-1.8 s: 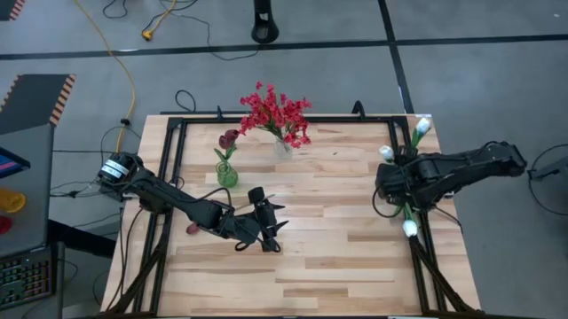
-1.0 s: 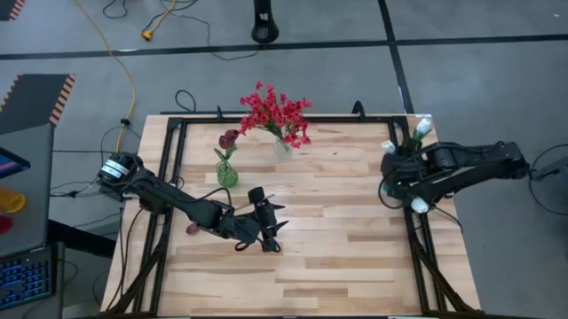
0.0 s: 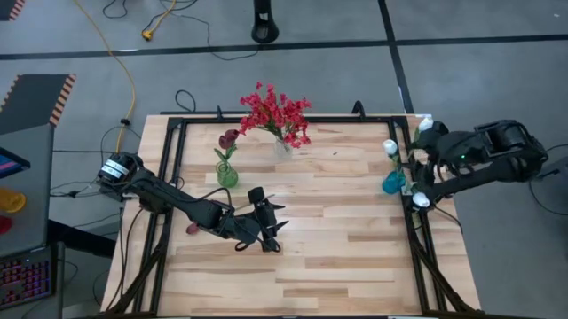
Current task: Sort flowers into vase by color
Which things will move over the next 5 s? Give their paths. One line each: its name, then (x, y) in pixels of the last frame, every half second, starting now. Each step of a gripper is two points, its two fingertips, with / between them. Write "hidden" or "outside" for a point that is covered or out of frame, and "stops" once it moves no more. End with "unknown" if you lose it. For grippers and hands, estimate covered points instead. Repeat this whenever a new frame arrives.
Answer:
robot's right gripper: (398, 165)/(405, 148) (394, 185)/(389, 166) (399, 225)/(386, 205) (407, 257)/(392, 236) (403, 279)/(391, 255) (397, 280)/(389, 258) (383, 267)/(377, 248) (378, 254)/(371, 236) (373, 239)/(367, 221) (370, 230)/(364, 212) (371, 221)/(365, 202)

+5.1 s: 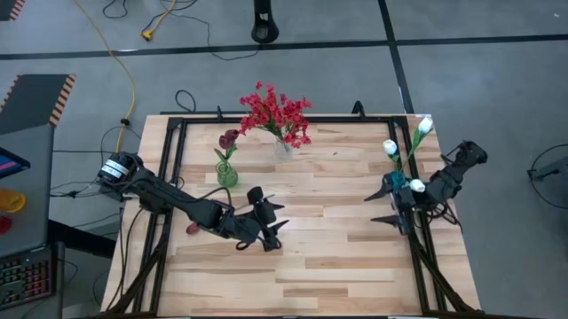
white tulip: (409, 183) (406, 179) (401, 178) (396, 177) stops
robot's left gripper: (285, 207)/(289, 219) (285, 206)/(289, 218) (285, 206)/(289, 218) (285, 209)/(289, 221) (263, 217)/(269, 226) (229, 221)/(239, 223) (219, 223)/(229, 219) (224, 216)/(232, 210) (224, 221)/(228, 211) (217, 219)/(221, 208) (216, 220)/(219, 210)
robot's right gripper: (371, 219)/(365, 200) (366, 211)/(362, 193) (364, 208)/(360, 190) (361, 213)/(357, 195) stops

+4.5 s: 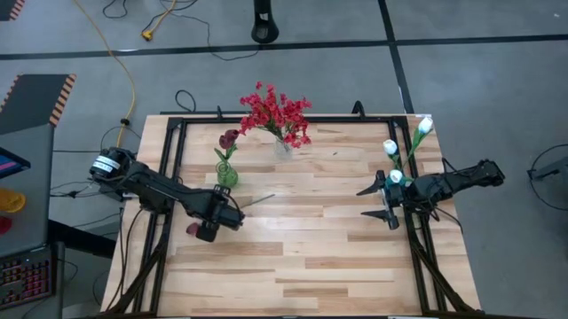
dark red tulip: (225, 214) (224, 213) (224, 214) (230, 217) (231, 214) (233, 212) (234, 209) (219, 180) (207, 150) (203, 147) (200, 143)
robot's left gripper: (217, 219)/(221, 208) (216, 220)/(219, 210) (217, 219)/(219, 212) (228, 214)/(228, 214) (241, 211)/(241, 211) (246, 208)/(246, 208) (233, 202)/(233, 202) (221, 176)/(221, 176) (208, 146)/(208, 146) (192, 127)/(192, 127) (197, 133)/(197, 133)

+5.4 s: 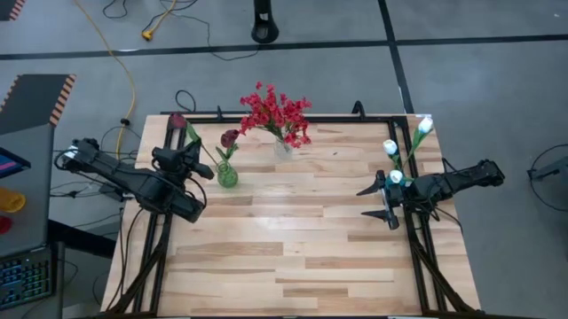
dark red tulip: (197, 141) (204, 149) (209, 150) stops
robot's left gripper: (200, 139)/(200, 139) (200, 140)/(205, 142) (199, 143)/(209, 149) (194, 146)/(204, 153) (203, 154)/(213, 161) (224, 162)/(234, 168) (250, 159)/(260, 165) (286, 153)/(288, 155) (255, 160)/(255, 160) (225, 162)/(225, 162) (209, 159)/(209, 159)

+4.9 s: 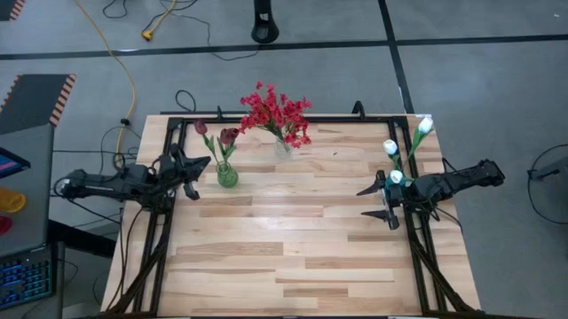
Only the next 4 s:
robot's left gripper: (211, 158)/(211, 158) (210, 163)/(210, 163) (217, 181)/(217, 181) (219, 191)/(219, 191) stops

